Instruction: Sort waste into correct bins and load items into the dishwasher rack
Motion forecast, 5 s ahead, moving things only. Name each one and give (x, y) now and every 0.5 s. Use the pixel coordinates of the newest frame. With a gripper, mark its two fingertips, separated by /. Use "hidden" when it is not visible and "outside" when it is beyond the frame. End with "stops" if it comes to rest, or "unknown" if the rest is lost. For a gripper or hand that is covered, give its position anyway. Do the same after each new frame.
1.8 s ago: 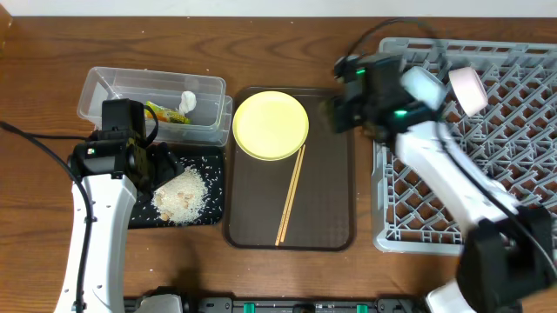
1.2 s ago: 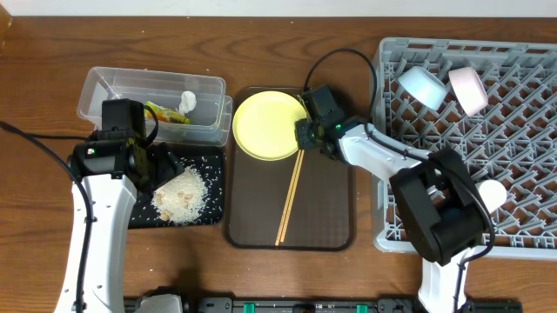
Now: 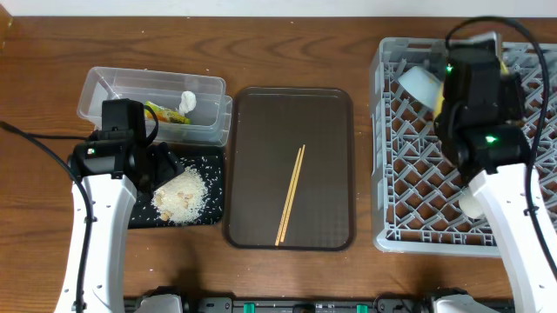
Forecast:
yellow plate: (471, 93) (461, 121) (456, 143) stops
wooden chopstick: (293, 193) (293, 193) (293, 193) (293, 193) (293, 193) (288, 194) (283, 194) (280, 195) (281, 195) (292, 191) (310, 183)
wooden chopstick: (288, 197) (288, 197) (288, 197) (288, 197) (288, 197) (282, 196) (276, 195) (270, 195) stops
robot's right gripper: (511, 85)/(511, 85) (506, 111)/(506, 111) (481, 79)/(519, 78) (355, 103)/(379, 96) (295, 172)/(311, 169) (297, 181)/(312, 180) (297, 180)/(310, 179) (293, 185)/(307, 184) (287, 178)/(303, 177) (280, 188)/(295, 186) (304, 183)/(304, 183)

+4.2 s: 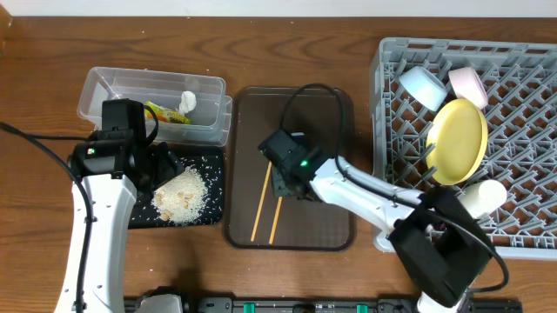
wooden chopstick: (281, 196) (299, 188) (317, 180) (379, 162) (392, 169) (388, 175) stops
wooden chopstick: (263, 193) (265, 193) (267, 193) (267, 193) (267, 193) (267, 193) (267, 193) (270, 193) (284, 192) (344, 153) (393, 149)
robot's right gripper: (282, 182)/(299, 180) (292, 188)/(298, 187) (314, 177)/(314, 177) (382, 141)/(382, 141) (398, 150)/(403, 150) (385, 124)/(399, 123) (293, 143)/(309, 138) (261, 191)/(276, 186) (285, 187)/(285, 187) (341, 137)/(341, 137) (410, 143)/(410, 143)

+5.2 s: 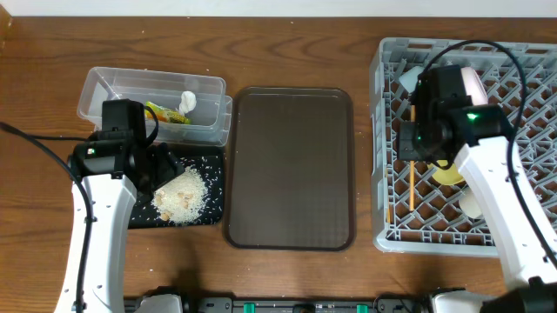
wooden chopstick: (412, 157) (399, 172) (394, 177) stops
robot's left gripper: (131, 195)/(168, 169) (133, 192)/(170, 167) (172, 178)/(214, 169) (163, 198)/(208, 191) (147, 213)/(195, 208) stops
robot's right gripper: (411, 148)/(411, 148) (399, 148)/(410, 148) (381, 124)/(418, 126) (394, 156)/(439, 158) (423, 182)/(475, 186) (418, 211)/(469, 216) (419, 217)/(470, 223) (427, 179)/(482, 180) (412, 173)/(463, 172) (399, 182)/(448, 173) (399, 182)/(448, 173)

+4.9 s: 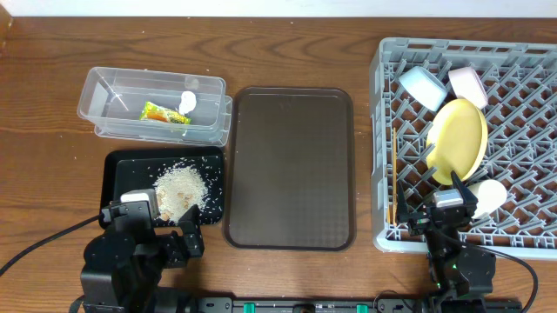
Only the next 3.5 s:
robot's left gripper: (148, 213)/(196, 208) (148, 213)/(196, 208) (148, 213)/(196, 208) (147, 204)/(191, 195) (150, 179)/(193, 173) stops

